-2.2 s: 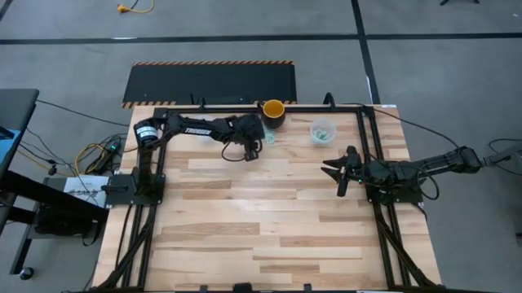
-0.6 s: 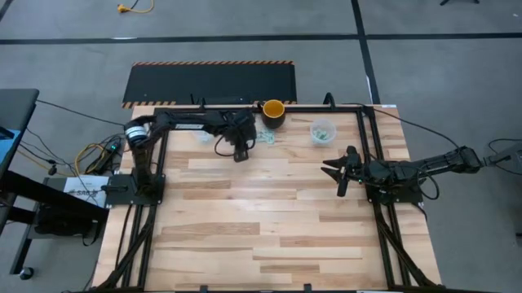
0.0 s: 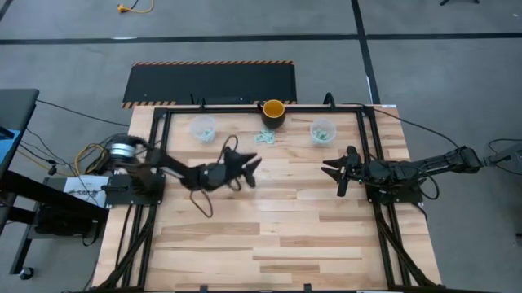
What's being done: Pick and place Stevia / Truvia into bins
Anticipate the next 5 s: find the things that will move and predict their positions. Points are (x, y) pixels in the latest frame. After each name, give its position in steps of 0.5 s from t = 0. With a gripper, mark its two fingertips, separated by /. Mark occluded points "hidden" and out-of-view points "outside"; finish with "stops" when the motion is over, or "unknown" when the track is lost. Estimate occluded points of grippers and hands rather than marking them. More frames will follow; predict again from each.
robot's left gripper: (258, 154)/(262, 159) (265, 143)/(270, 147) (259, 141)/(264, 145) (258, 144)/(262, 148) (259, 140)/(263, 145) (259, 137)/(263, 141) (257, 137)/(261, 142) (257, 140)/(261, 144) (257, 141)/(258, 142) (257, 144)/(257, 144) (262, 142)/(262, 142)

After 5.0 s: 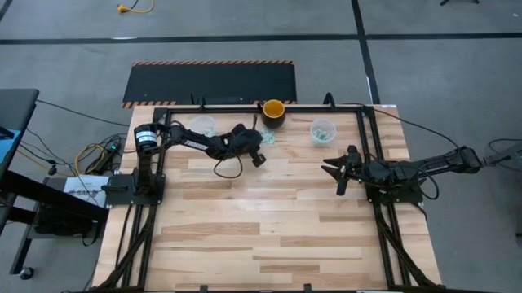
robot's left gripper: (261, 142)/(261, 142) (258, 140)/(261, 145) (260, 144)/(263, 147) (260, 151)/(260, 151) (256, 160)/(256, 160) (238, 151)/(238, 151) (199, 135)/(199, 135) (192, 132)/(192, 132) (199, 130)/(202, 133) (217, 128)/(220, 132) (256, 146)/(256, 150)

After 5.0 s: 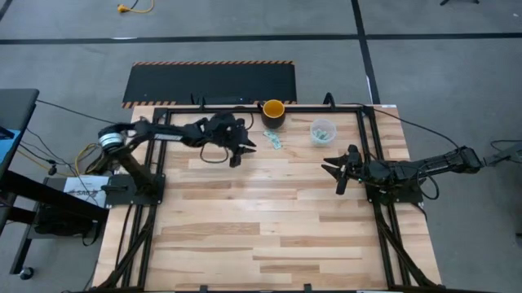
robot's left gripper: (256, 146)/(256, 150) (257, 143)/(256, 147) (261, 141)/(260, 144) (272, 140)/(270, 144) (279, 143)/(277, 147) (279, 144)/(277, 147) (279, 141)/(276, 144) (283, 137)/(280, 140) (282, 141)/(281, 143) (287, 142)/(287, 142) (279, 143)/(279, 143)

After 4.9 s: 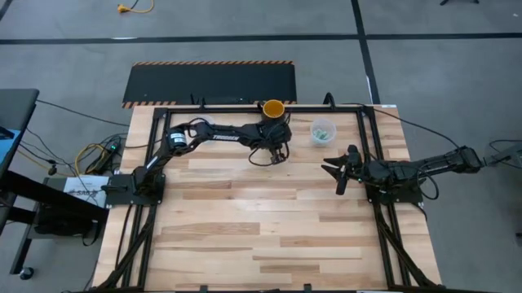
robot's left gripper: (280, 142)/(280, 142) (275, 148)/(275, 148) (269, 160)/(269, 160) (264, 165)/(264, 165) (262, 165)/(262, 165) (261, 159)/(261, 159) (258, 161)/(259, 163) (260, 162)/(261, 166) stops

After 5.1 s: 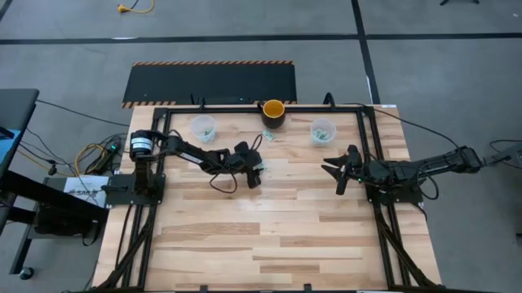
green sweetener packet: (260, 166) (259, 166) (252, 160) (232, 137) hidden hidden hidden hidden hidden (206, 131) (206, 131)
robot's left gripper: (258, 162)/(261, 171) (259, 167)/(259, 168) (257, 163)/(257, 163) (237, 138)/(237, 138) (206, 132)/(206, 132) (207, 129)/(207, 129) (205, 125)/(208, 126) (246, 136)/(248, 139) (266, 136)/(268, 138) stops

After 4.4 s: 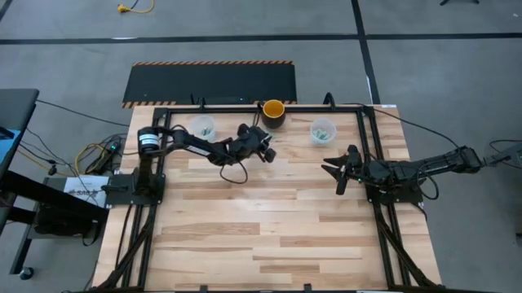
robot's left gripper: (270, 134)/(272, 136) (270, 134)/(273, 136) (269, 138)/(272, 141) (269, 144)/(270, 148) (267, 140)/(265, 143) (268, 140)/(265, 141) (263, 131)/(260, 132) (261, 138)/(258, 137) (251, 140)/(248, 140) (256, 137)/(255, 137) (263, 139)/(262, 139)

